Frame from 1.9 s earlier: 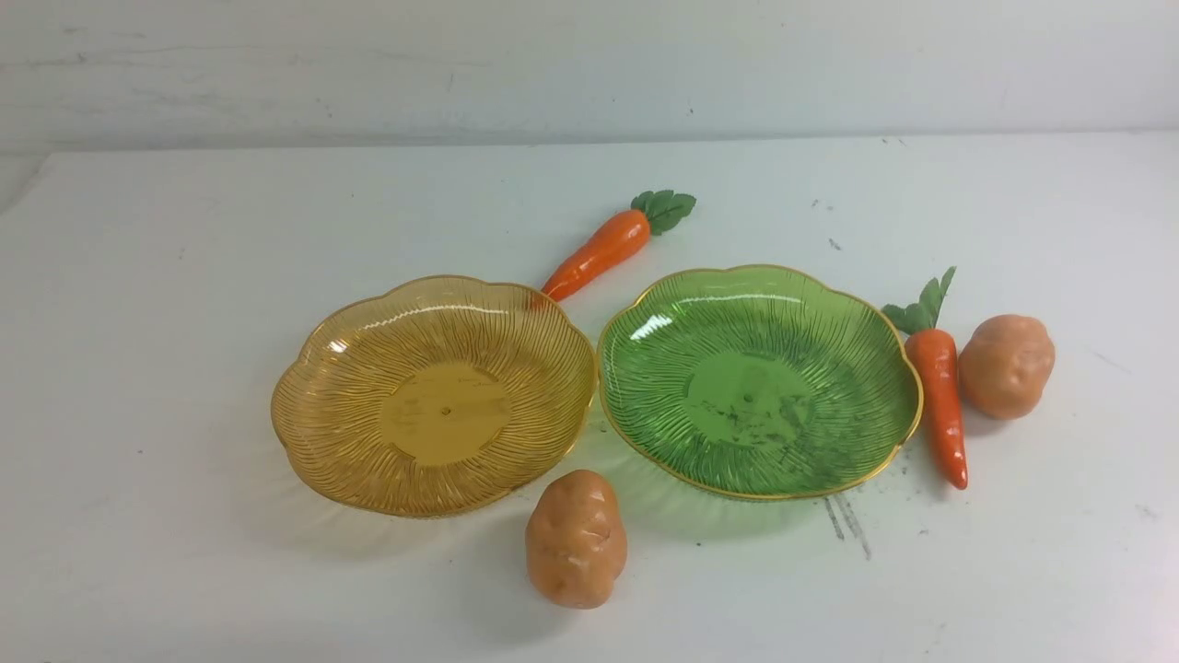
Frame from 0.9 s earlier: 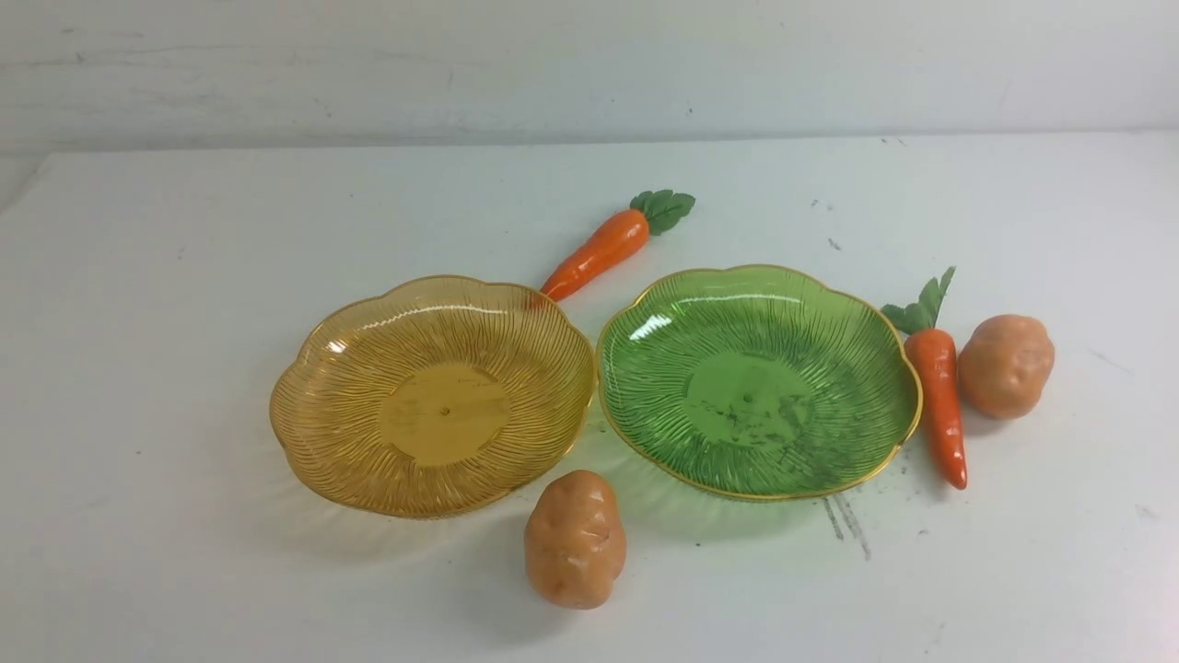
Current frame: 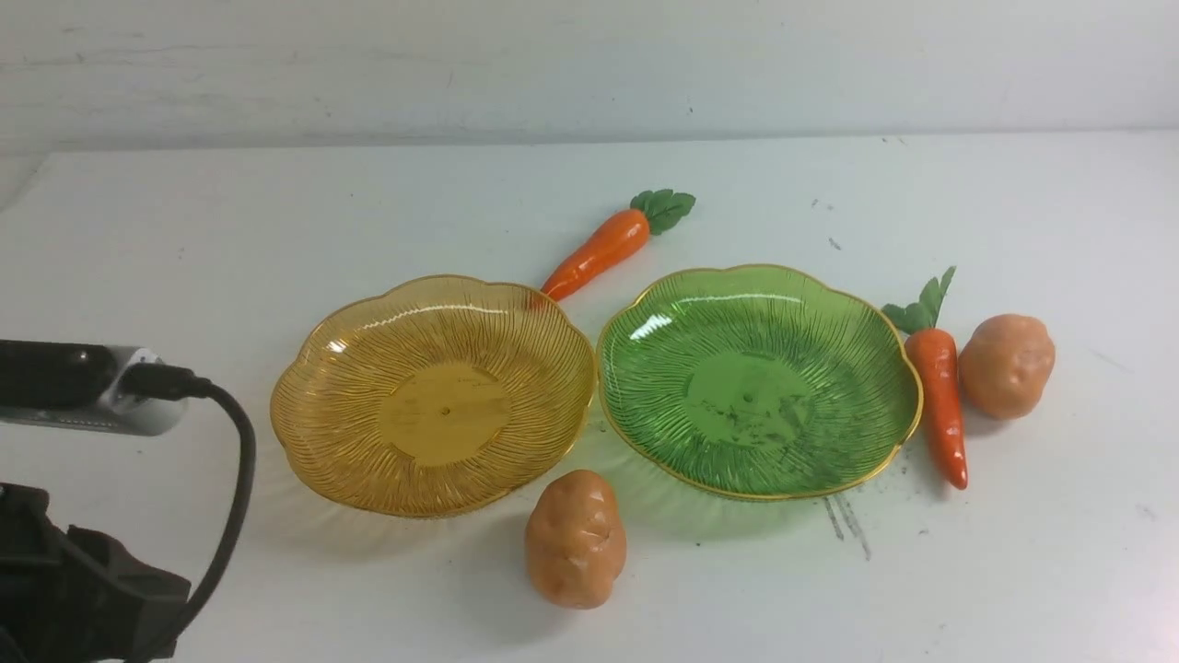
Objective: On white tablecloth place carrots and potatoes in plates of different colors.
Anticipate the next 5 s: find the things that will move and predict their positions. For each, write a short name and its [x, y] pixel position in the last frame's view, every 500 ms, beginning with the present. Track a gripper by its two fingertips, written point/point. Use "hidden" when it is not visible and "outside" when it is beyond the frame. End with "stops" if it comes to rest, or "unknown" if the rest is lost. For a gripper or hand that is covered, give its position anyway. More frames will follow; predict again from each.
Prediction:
smooth brown potato: [1006, 365] [1006, 365] [1006, 365] [1015, 368] [1048, 221] [707, 334] [465, 383] [368, 348] [416, 330] hidden hidden
lumpy brown potato: [575, 540] [575, 540] [575, 540] [575, 540] [575, 540] [575, 540] [575, 540] [575, 540] [575, 540] [575, 540] [503, 484]
robot's left gripper: [181, 595]/[182, 595] [173, 612]/[173, 612] [171, 612]/[171, 612] [169, 613]/[170, 613] [170, 608]/[170, 608] [171, 607]/[171, 607] [170, 613]/[170, 613] [205, 613]/[205, 613] [374, 582]/[374, 582] [547, 504]/[585, 517] [524, 551]/[628, 573]
robot's right gripper: outside [1052, 347]/[1147, 370] [1005, 374]/[1110, 402] [1015, 401]/[1099, 421] [944, 189]/[1022, 216] [529, 346]/[597, 344] [467, 412]/[547, 407] [577, 265]/[637, 252] [1093, 190]/[1093, 190] outside outside

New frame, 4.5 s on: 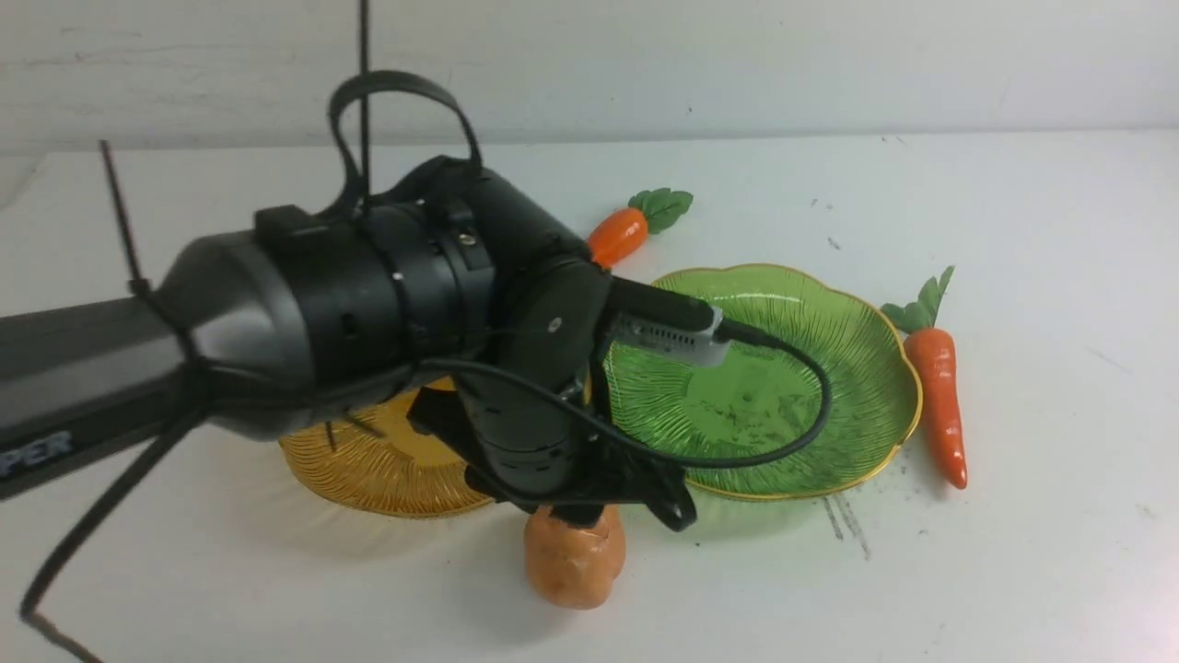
lumpy brown potato: [575, 540] [503, 484] [431, 428] [359, 372] [367, 403] [377, 428] [394, 432] [363, 440] [371, 438] [370, 439] [363, 442]
carrot with spread leaves: [934, 379] [934, 379] [934, 379] [934, 379] [934, 379] [934, 379] [934, 379] [965, 357] [861, 321] [782, 362] [726, 392]
robot's left gripper: [547, 504]/[585, 517] [524, 551]/[628, 573] [538, 560]/[603, 576] [357, 374]/[426, 381] [341, 426]/[424, 444] [344, 388]/[402, 404] [394, 336]/[394, 336] [386, 332]/[386, 332] [449, 280]/[449, 280] [531, 204]/[531, 204] [569, 228]/[592, 238]
robot's right gripper: outside outside outside outside outside [1067, 403]/[1107, 408] [939, 405]/[1007, 414] [944, 414]/[994, 419] [869, 276]/[918, 284] [791, 341]/[868, 349] [819, 230]/[893, 238]

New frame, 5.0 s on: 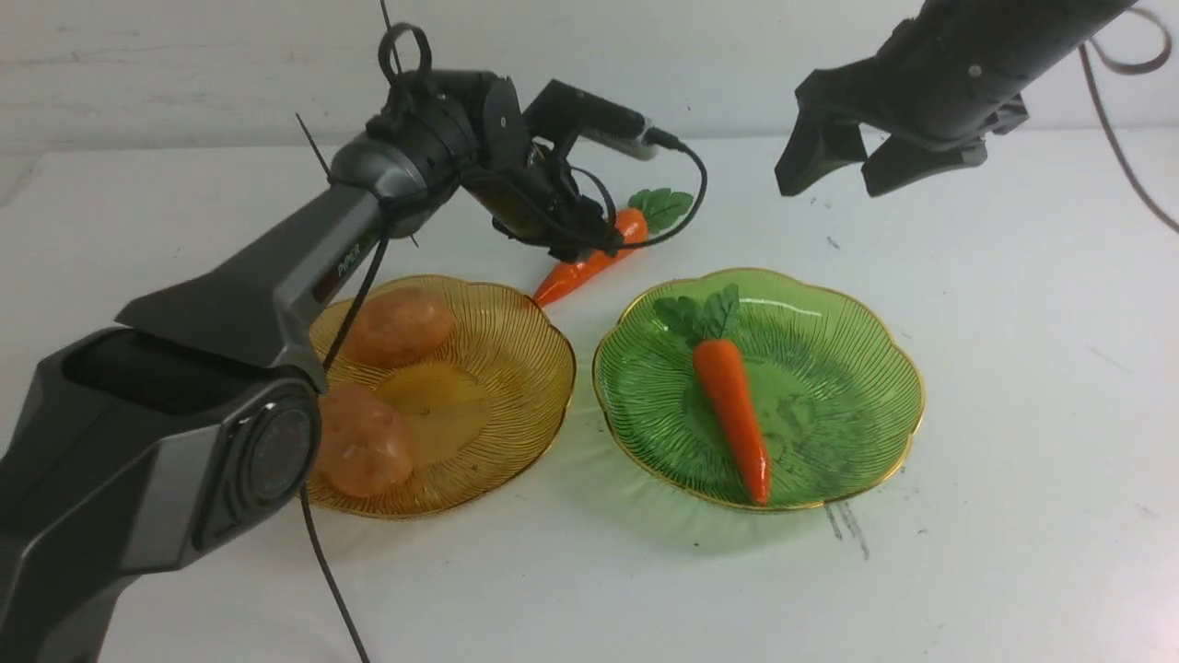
carrot with bunched leaves: [613, 243] [617, 225] [621, 104] [677, 197] [706, 330] [693, 365] [683, 392] [683, 392] [699, 401] stops
robot's left gripper: [569, 228]/[592, 238] [560, 275]/[594, 291] [573, 140]/[592, 146] [640, 197]/[663, 202] [661, 406]/[702, 414] [686, 272]/[750, 281] [633, 368]/[633, 368] [589, 498]/[589, 498] [690, 453]/[690, 453] [681, 317]/[681, 317] [563, 256]/[563, 256]
robot's right gripper: [819, 230]/[893, 238] [826, 226]/[900, 233] [891, 169]/[975, 168] outside outside outside outside outside outside outside outside

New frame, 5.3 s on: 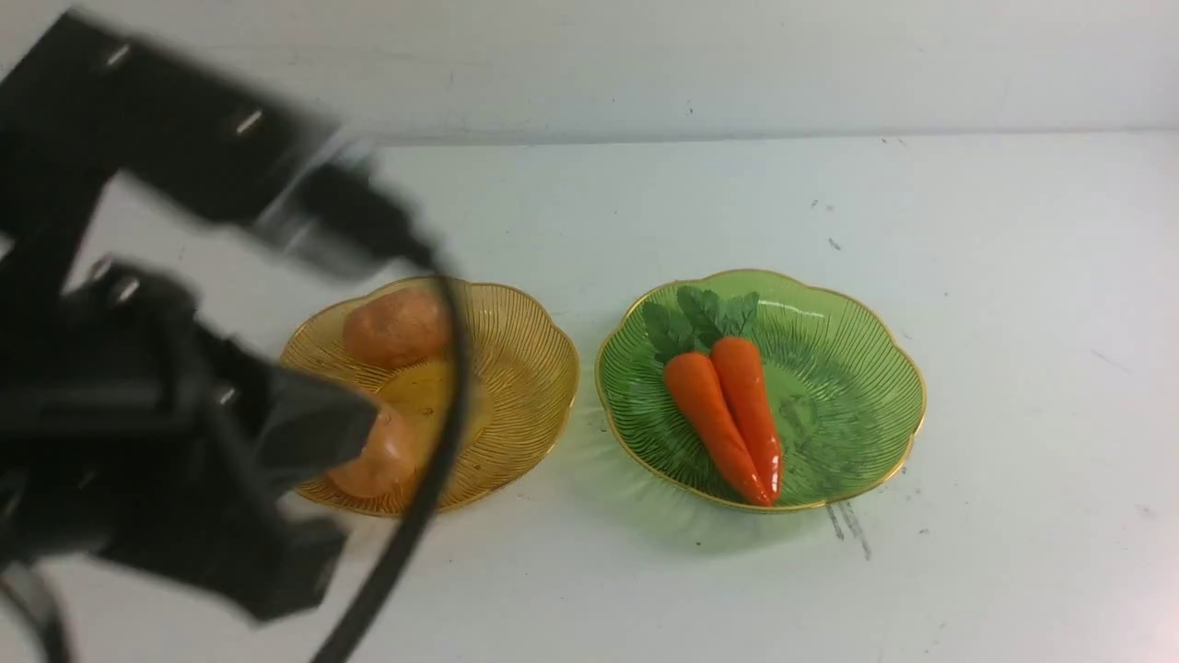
robot's left gripper: [306, 474]/[306, 474] [71, 596]/[71, 596] [70, 596]/[70, 596] [73, 601]/[73, 601] outside outside stops

